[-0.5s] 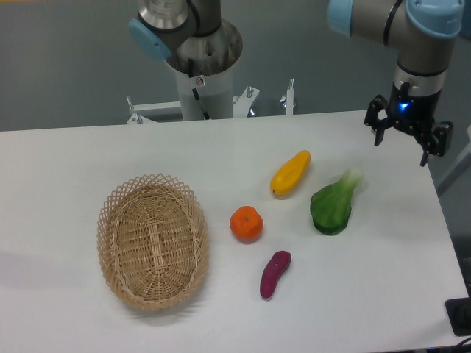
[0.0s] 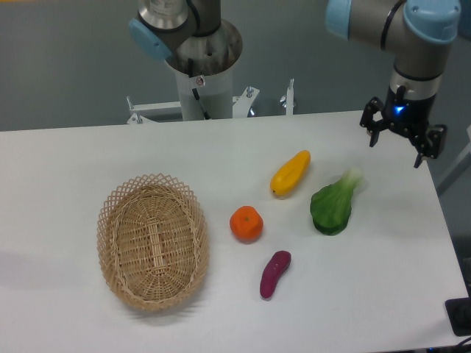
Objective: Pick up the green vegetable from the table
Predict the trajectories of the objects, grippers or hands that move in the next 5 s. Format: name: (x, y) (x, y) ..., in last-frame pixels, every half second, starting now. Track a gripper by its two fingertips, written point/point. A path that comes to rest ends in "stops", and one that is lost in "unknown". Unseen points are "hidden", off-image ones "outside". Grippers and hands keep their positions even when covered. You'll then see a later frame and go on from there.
green bok choy: (335, 203) (335, 203) (335, 203) (335, 203) (335, 203) (335, 203) (335, 204) (342, 207) (345, 211) (326, 219) (308, 226)
gripper: (419, 163)/(377, 144) (401, 168)/(362, 148) (384, 180)/(350, 160) (375, 184)/(346, 162) (368, 184)/(340, 162) (362, 185)/(335, 162) (357, 182)/(345, 173) (364, 182)/(354, 175) (374, 185)/(362, 177) (351, 198)/(337, 192) (316, 201)/(301, 196)

